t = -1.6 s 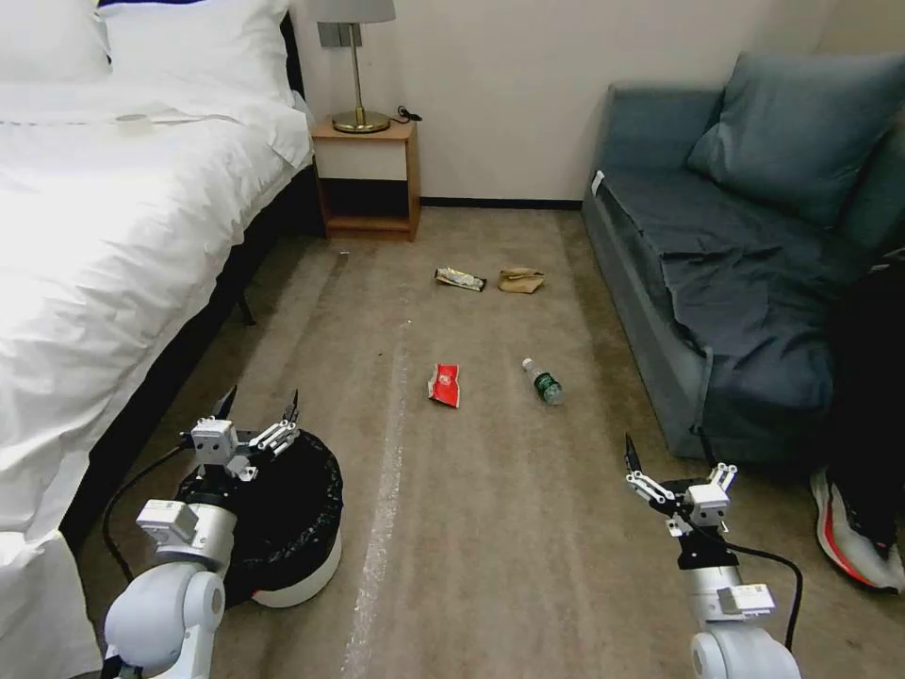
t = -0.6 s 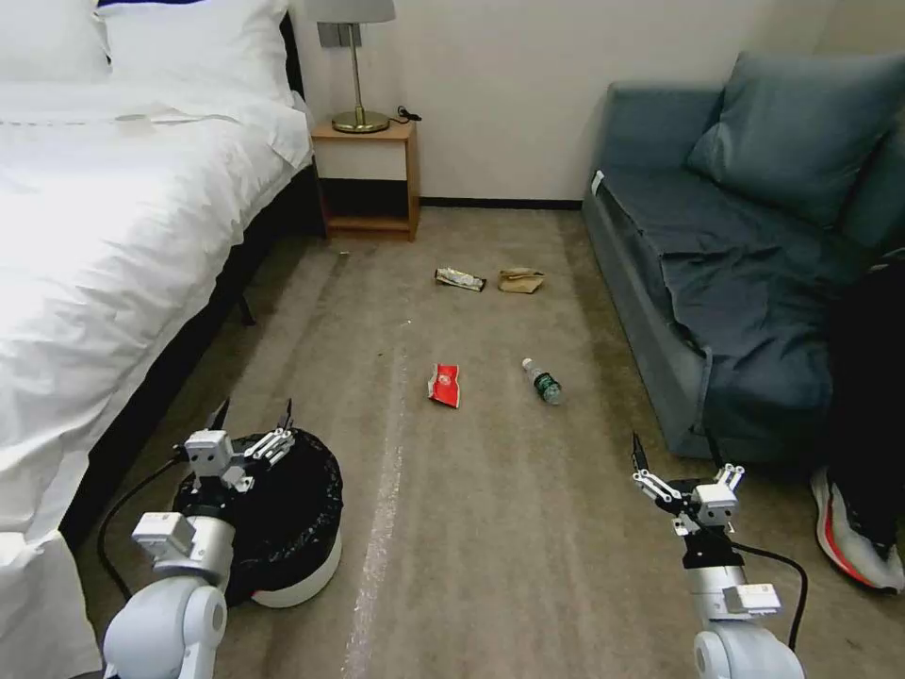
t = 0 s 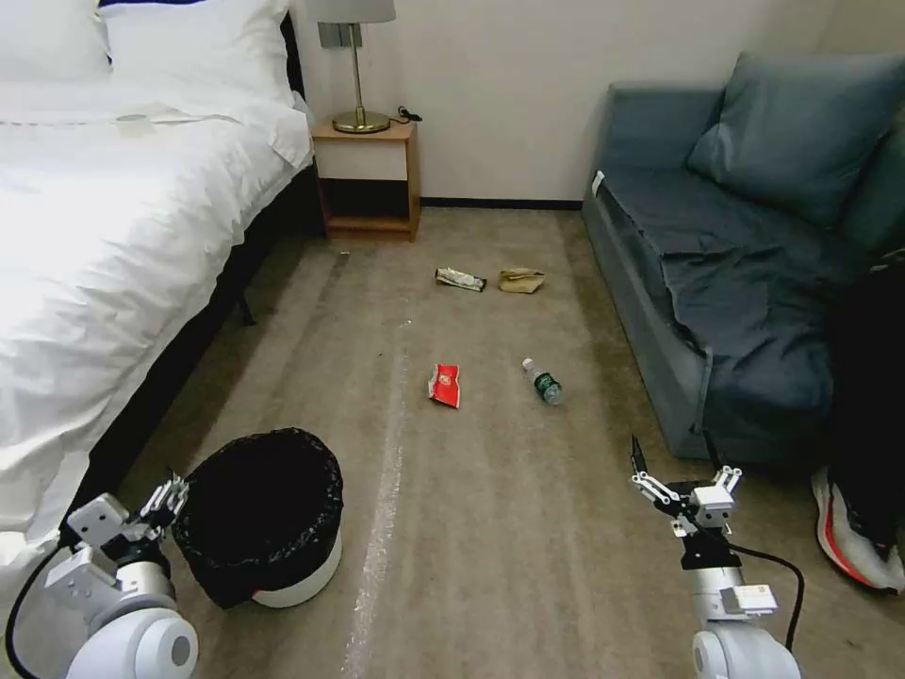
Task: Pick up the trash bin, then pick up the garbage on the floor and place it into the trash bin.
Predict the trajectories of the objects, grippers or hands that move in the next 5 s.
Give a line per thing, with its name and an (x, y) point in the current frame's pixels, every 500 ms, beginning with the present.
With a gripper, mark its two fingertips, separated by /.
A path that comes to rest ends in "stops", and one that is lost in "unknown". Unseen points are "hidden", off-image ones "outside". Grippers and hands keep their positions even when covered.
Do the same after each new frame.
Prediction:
white trash bin with black liner: (259, 518) (260, 517) (261, 516) (262, 515) (260, 485) (267, 447) (271, 431) stops
plastic water bottle with green label: (544, 382) (544, 382) (544, 382) (544, 382) (544, 382) (544, 382) (544, 382) (545, 383) (546, 389) (549, 401) (552, 412)
red and white paper wrapper: (445, 385) (445, 385) (445, 385) (445, 385) (445, 385) (445, 385) (445, 385) (445, 386) (445, 392) (445, 403) (445, 416)
robot's left gripper: (102, 503)/(169, 463) (138, 544)/(189, 499) (188, 534)/(210, 513) (195, 529)/(197, 527) (184, 491)/(187, 489) (185, 446)/(188, 445) (191, 430)/(194, 428) (187, 433)/(190, 432) stops
robot's right gripper: (706, 434)/(636, 440) (706, 434)/(636, 440) (704, 436)/(634, 442) (703, 437)/(634, 443) (741, 433)/(665, 429) (741, 421)/(663, 419) (749, 417)/(671, 414) (754, 421)/(675, 418) stops

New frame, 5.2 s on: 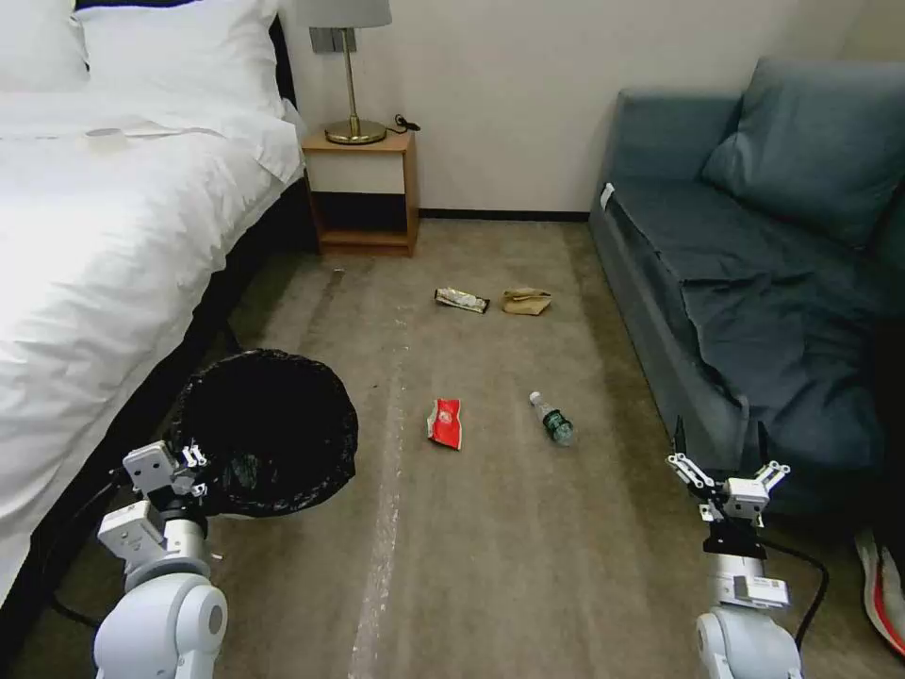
white trash bin with black liner: (264, 433) (264, 434) (264, 435) (265, 437) (270, 438) (286, 447) (305, 447) (304, 450) (310, 447) stops
plastic water bottle with green label: (554, 420) (561, 443) (568, 469) (576, 498) (581, 516) stops
red and white paper wrapper: (445, 423) (446, 447) (447, 472) (449, 500) (450, 518) stops
robot's left gripper: (182, 433)/(186, 432) (185, 433)/(188, 432) (185, 434)/(188, 433) (185, 436)/(188, 435) (188, 437)/(192, 436) (207, 444)/(210, 443) (232, 439)/(235, 438) stops
robot's right gripper: (760, 426)/(681, 421) (763, 428)/(684, 423) (757, 428)/(679, 425) (749, 428)/(672, 426) (741, 429)/(665, 430) (658, 425)/(599, 435) (649, 444)/(597, 456) (616, 473)/(574, 487) (611, 489)/(572, 503) (598, 499)/(561, 518) (578, 509)/(542, 526)

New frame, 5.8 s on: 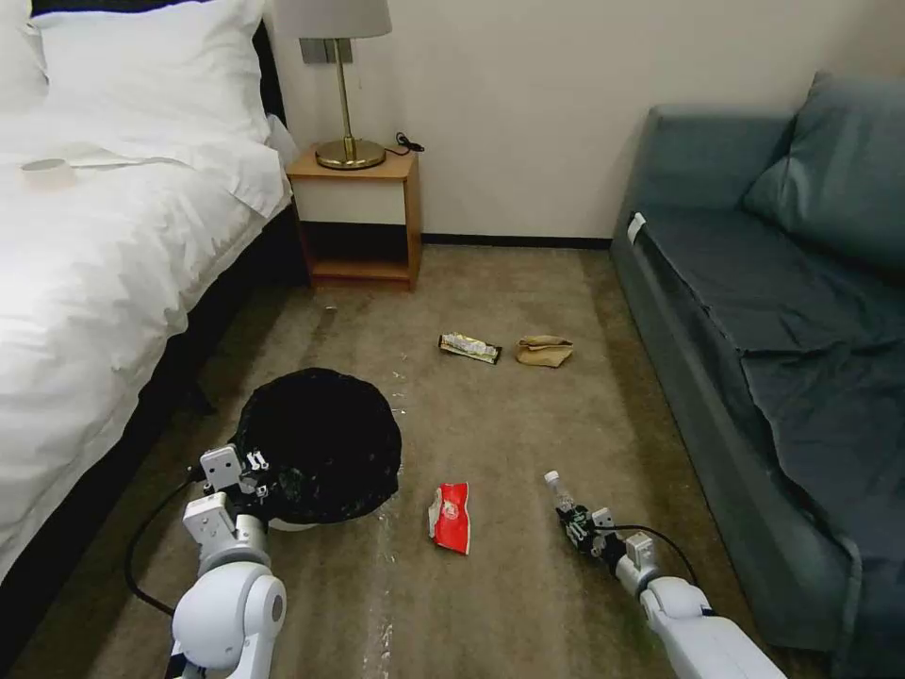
white trash bin with black liner: (317, 448) (335, 451) (351, 452) (366, 450) (373, 447) (373, 448) (368, 446) stops
plastic water bottle with green label: (573, 511) (542, 451) (472, 406) (376, 371) (362, 407) (354, 470) (351, 477) stops
robot's left gripper: (246, 441)/(249, 440) (261, 441)/(264, 440) (285, 440)/(287, 439) (298, 437)/(301, 436) (306, 435)/(309, 435) (306, 436)/(309, 436) (299, 435)/(302, 434) (291, 430)/(294, 429) (288, 432)/(291, 431) (294, 435)/(297, 434) (295, 437)/(298, 436)
robot's right gripper: (572, 508)/(561, 513) (559, 455)/(548, 460) (460, 375)/(447, 379) (377, 372)/(362, 379) (373, 399)/(342, 418) (395, 383)/(343, 412) (494, 345)/(445, 355) (519, 439)/(476, 448) (471, 478)/(429, 498) (451, 481)/(410, 501) (459, 498)/(418, 517)

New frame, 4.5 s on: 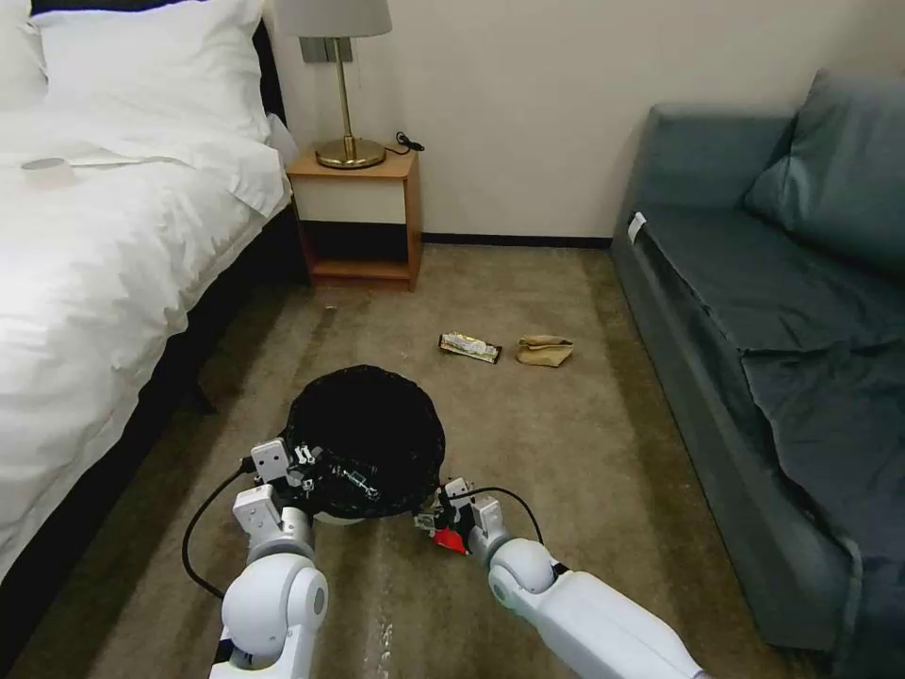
red and white paper wrapper: (450, 518) (449, 516) (448, 514) (446, 510) (457, 485) (497, 410) (437, 382) (378, 354) (361, 388) (350, 445) (342, 469)
robot's right gripper: (451, 481)/(410, 501) (459, 498)/(418, 517) (449, 513)/(423, 527) (442, 517)/(435, 520) (455, 501)/(454, 501) (519, 394)/(518, 394) (473, 338)/(472, 338) (386, 364)/(386, 364) (364, 403)/(364, 403) (375, 418)/(363, 422) (443, 369)/(400, 377)

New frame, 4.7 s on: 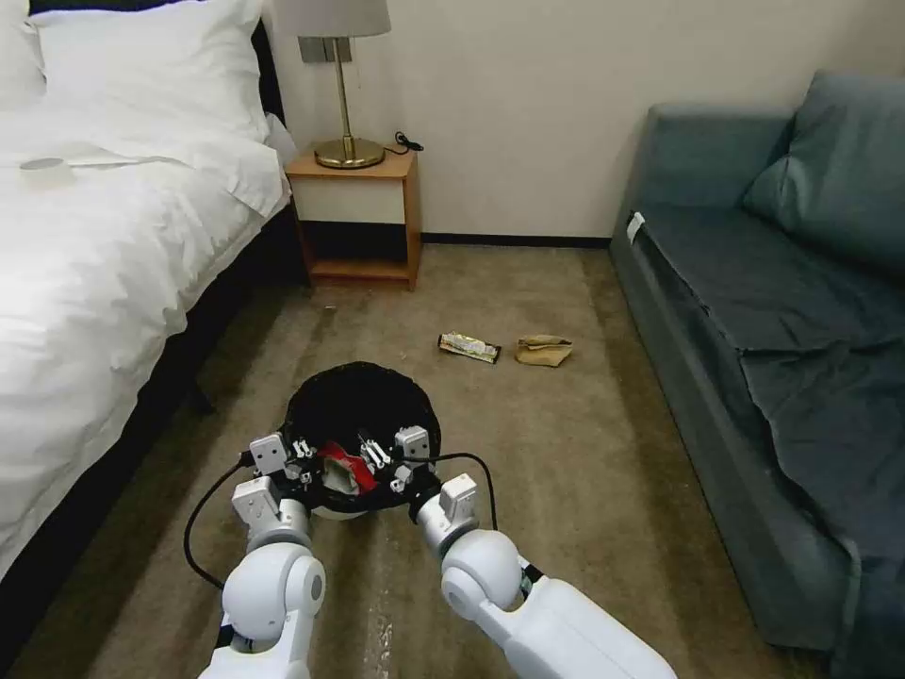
robot's left gripper: (293, 430)/(295, 429) (289, 425)/(292, 424) (285, 417)/(288, 417) stops
robot's right gripper: (381, 416)/(358, 424) (538, 351)/(483, 355) (679, 366)/(617, 361) (706, 388)/(641, 382) (704, 387)/(640, 381) (702, 393)/(638, 388) stops

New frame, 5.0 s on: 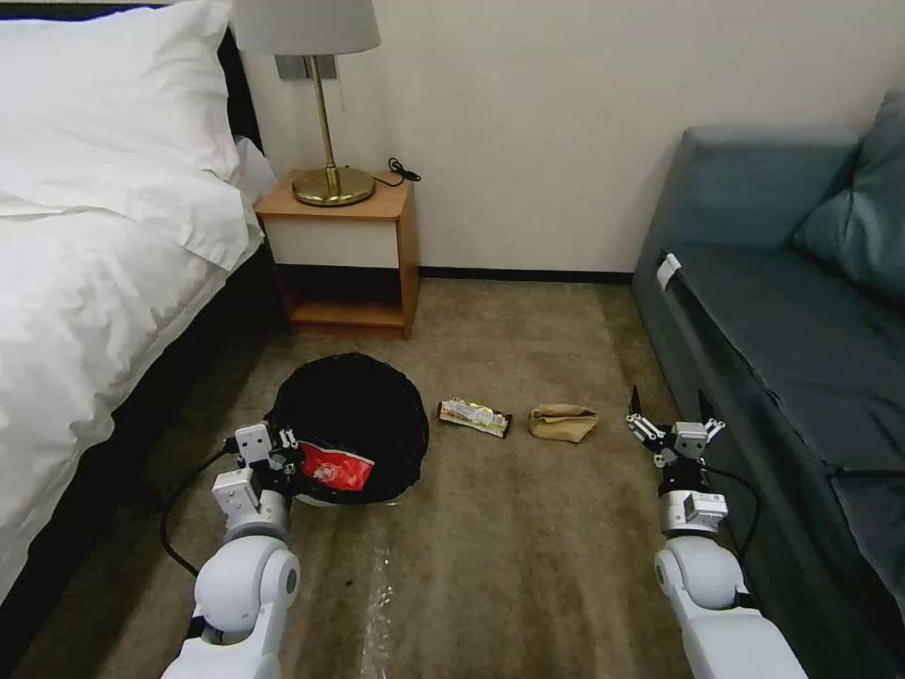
robot's right gripper: (699, 393)/(636, 390) (700, 394)/(637, 391) (705, 392)/(640, 389) (706, 370)/(638, 374) (696, 346)/(630, 355) (687, 351)/(623, 365) (670, 351)/(607, 363) (686, 348)/(621, 357) (689, 350)/(624, 358) (693, 354)/(628, 360) (693, 359)/(628, 366)

